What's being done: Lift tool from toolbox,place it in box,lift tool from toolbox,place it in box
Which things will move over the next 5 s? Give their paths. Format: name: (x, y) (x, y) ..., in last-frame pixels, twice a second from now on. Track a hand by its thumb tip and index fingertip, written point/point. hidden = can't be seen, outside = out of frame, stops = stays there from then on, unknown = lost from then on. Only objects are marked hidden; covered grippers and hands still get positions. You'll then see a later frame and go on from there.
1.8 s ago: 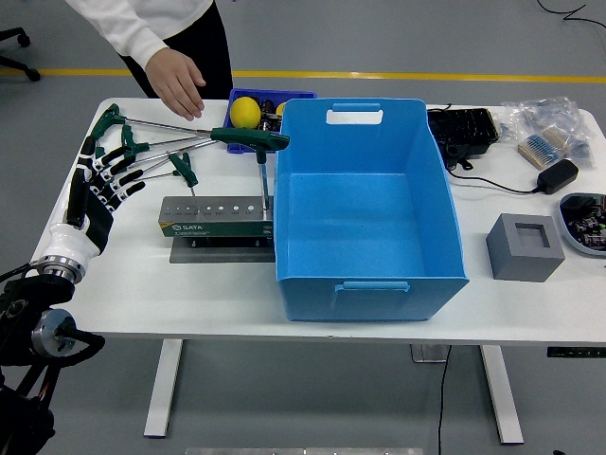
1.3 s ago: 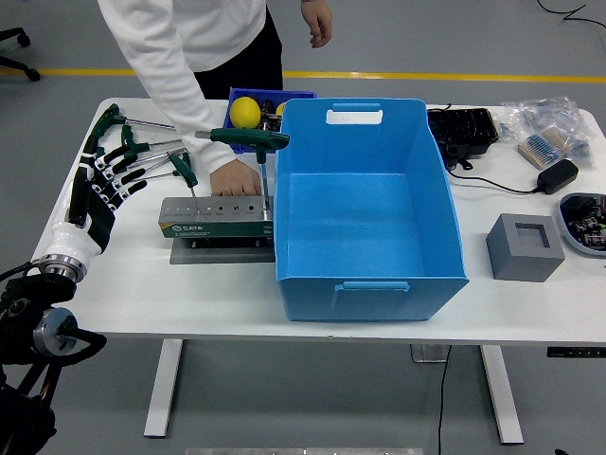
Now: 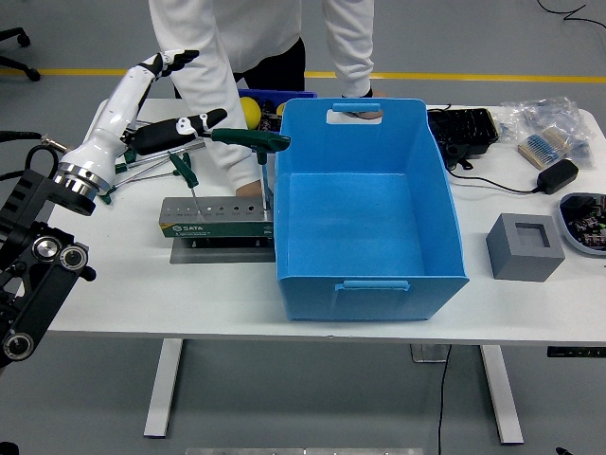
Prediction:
large green T-handle hex key: (255, 161) (255, 161) (255, 161) (256, 161) (256, 162) (256, 163) (256, 161) (258, 158) (261, 151) (264, 140) (272, 109)
left robot hand: (224, 113)/(197, 53) (276, 169)/(265, 91) (281, 180)/(275, 112) (286, 184)/(273, 128) (282, 181)/(265, 135) (276, 180)/(258, 141) (277, 176)/(254, 138) (281, 166)/(253, 131) (288, 150)/(258, 118) (290, 130)/(261, 102) (292, 96)/(267, 65)

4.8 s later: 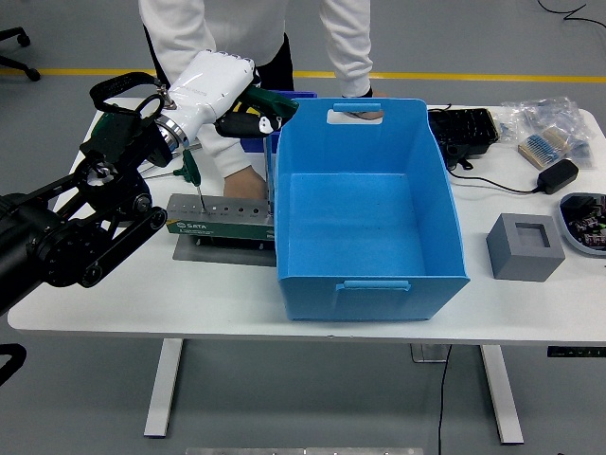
large green T-handle hex key: (264, 131) (283, 77) (359, 101) (359, 203) (329, 249) (324, 248) stops
left robot hand: (289, 118)/(261, 90) (297, 64)/(275, 28) (375, 91)/(348, 49) (400, 176)/(388, 131) (407, 185)/(410, 120) (363, 179)/(360, 119) (271, 193)/(258, 159) (230, 203)/(216, 183) (219, 208)/(202, 189) (216, 208)/(197, 189) (217, 208)/(197, 188)
human hand on the left: (268, 197)/(259, 210) (266, 198)/(257, 209) (234, 197)/(213, 204) (234, 196)/(215, 205) (236, 196)/(216, 206) (236, 196)/(219, 206) (236, 195)/(222, 206) (237, 195)/(225, 205) (237, 195)/(225, 205) stops
human hand on the right: (346, 115)/(369, 119) (349, 115)/(374, 119) (354, 109)/(381, 111) (346, 82)/(374, 87) (320, 99)/(361, 102) (329, 96)/(366, 99) (360, 92)/(375, 91) (341, 110)/(371, 105) stops

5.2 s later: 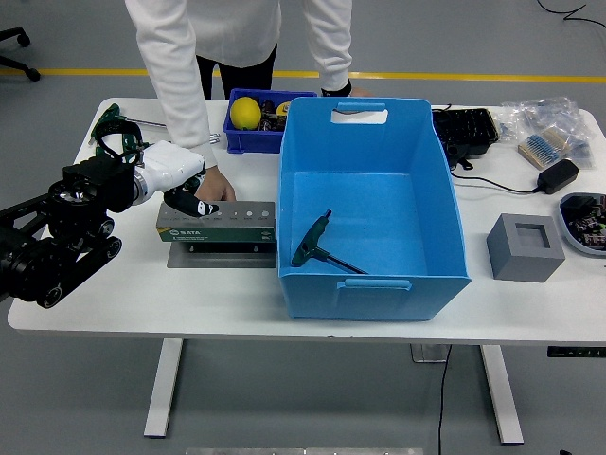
small green T-handle hex key: (191, 189) (196, 182) (200, 170) (201, 155) (216, 128) (265, 109) (354, 191) (400, 237) (405, 256) stops
grey and green metal tool rack: (219, 233) (223, 233) (225, 234) (217, 233) (206, 232) stops
left robot hand: (218, 209)/(197, 188) (223, 199)/(204, 177) (227, 181)/(210, 157) (231, 162)/(214, 137) (248, 132)/(226, 107) (299, 112)/(273, 87) (378, 202)/(366, 164) (378, 216)/(390, 148) (325, 165)/(320, 116) (214, 121)/(218, 105) (128, 111)/(148, 117)
human hand on the left: (234, 201)/(220, 207) (224, 195)/(212, 205) (221, 197)/(208, 205) (208, 195)/(196, 202) (195, 193)/(180, 201) outside outside outside outside outside outside
human hand on the right: (341, 110)/(369, 105) (341, 110)/(369, 105) (341, 110)/(368, 105) (341, 110)/(368, 105) (341, 108)/(368, 104) (320, 96)/(344, 95) (196, 63)/(204, 69) (46, 53)/(37, 63) outside outside outside

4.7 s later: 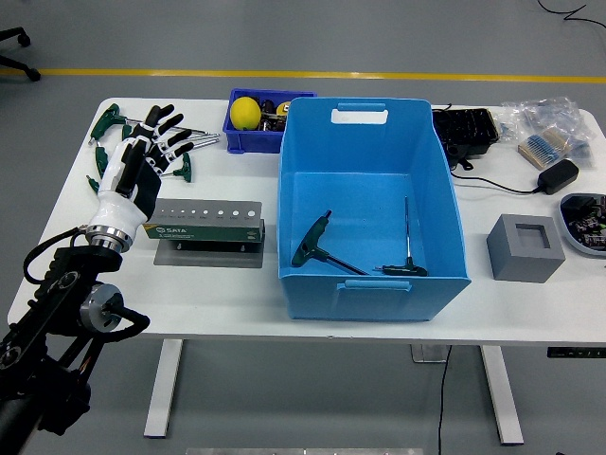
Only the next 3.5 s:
left robot hand: (156, 108)/(172, 108) (109, 114)/(131, 122) (86, 118)/(116, 124) (83, 121)/(114, 128) (86, 122)/(117, 130) stops

